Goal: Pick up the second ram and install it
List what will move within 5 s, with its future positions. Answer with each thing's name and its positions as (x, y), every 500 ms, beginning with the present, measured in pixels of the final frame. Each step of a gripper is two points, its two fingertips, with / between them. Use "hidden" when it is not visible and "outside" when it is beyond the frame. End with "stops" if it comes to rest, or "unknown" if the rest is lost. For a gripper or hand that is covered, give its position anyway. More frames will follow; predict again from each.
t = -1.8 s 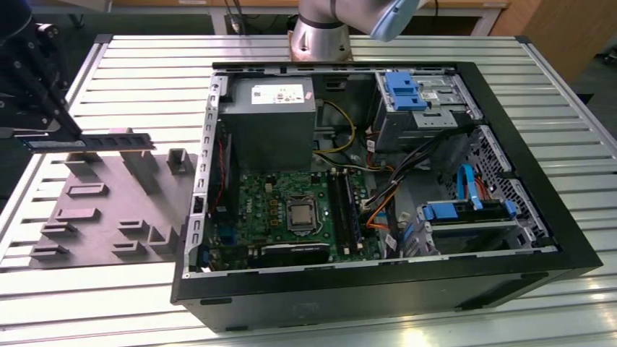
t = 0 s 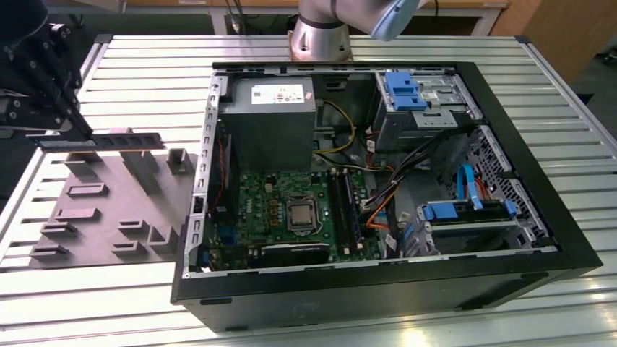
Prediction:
RAM stick: (95, 143) (100, 142) (105, 142) (110, 142) (115, 142) (120, 142) (124, 142) (127, 141) (130, 141) (133, 141) (136, 141)
gripper: (81, 143)/(80, 144) (85, 142)/(84, 144) (89, 142)/(89, 144) (95, 142)/(94, 143) (100, 142)/(100, 143) (105, 142)/(105, 143) (109, 142)/(109, 143) (113, 141)/(112, 143) (116, 141)/(115, 143) (119, 141)/(119, 142) (122, 141)/(122, 142)

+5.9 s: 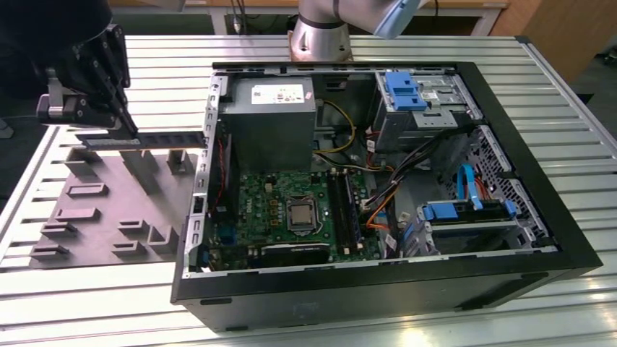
RAM stick: (141, 141) (143, 141) (147, 141) (150, 141) (153, 141) (156, 140) (159, 140) (161, 140) (162, 140) stops
gripper: (127, 141)/(126, 142) (129, 141)/(129, 142) (132, 141)/(132, 142) (136, 140)/(135, 142) (138, 140)/(138, 142) (141, 140)/(141, 141) (145, 140)/(144, 141) (147, 140)/(147, 141) stops

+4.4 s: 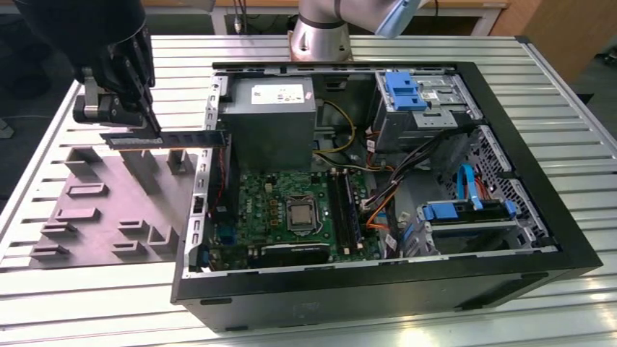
RAM stick: (164, 140) (165, 140) (167, 140) (168, 140) (170, 140) (172, 140) (173, 140) (175, 140) stops
gripper: (150, 140)/(150, 141) (152, 140)/(151, 141) (153, 140)/(153, 141) (155, 140)/(154, 141) (156, 140)/(156, 141) (158, 139)/(158, 141) (160, 139)/(160, 141) (161, 139)/(161, 141) stops

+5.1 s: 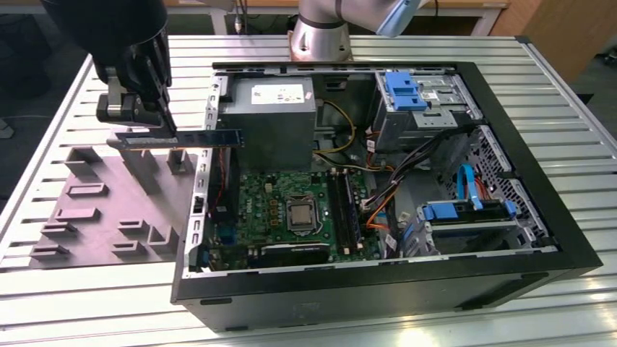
RAM stick: (179, 139) (181, 139) (183, 139) (186, 139) (188, 139) (189, 139) (190, 139) (192, 139) (194, 139) stops
gripper: (166, 139)/(165, 140) (168, 139)/(167, 140) (170, 139)/(169, 140) (172, 139)/(171, 140) (174, 139)/(173, 140) (175, 139)/(175, 140) (177, 139)/(177, 140) (178, 139)/(178, 140) (180, 139)/(180, 140) stops

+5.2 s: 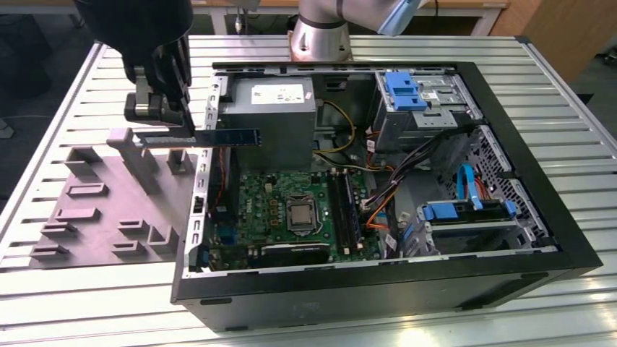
RAM stick: (199, 139) (200, 138) (201, 138) (203, 138) (205, 138) (206, 138) (207, 138) stops
gripper: (185, 138)/(184, 140) (187, 138)/(186, 140) (188, 138)/(188, 139) (190, 138)/(189, 139) (191, 138)/(191, 139) (192, 138)/(192, 139) (193, 138)/(193, 139) stops

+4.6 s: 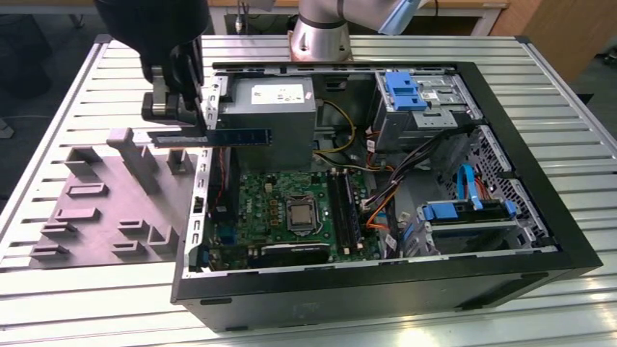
RAM stick: (210, 138) (212, 138) (213, 138) (214, 138) (216, 138) (217, 138) (218, 138) (220, 138) (222, 138) stops
gripper: (196, 138)/(196, 139) (198, 138)/(198, 139) (199, 138)/(199, 139) (200, 138)/(200, 139) (201, 138)/(201, 139) (202, 138)/(202, 139) (204, 138)/(204, 139) (206, 137)/(206, 139) (208, 137)/(208, 139) (210, 137)/(210, 139) (213, 137)/(213, 139)

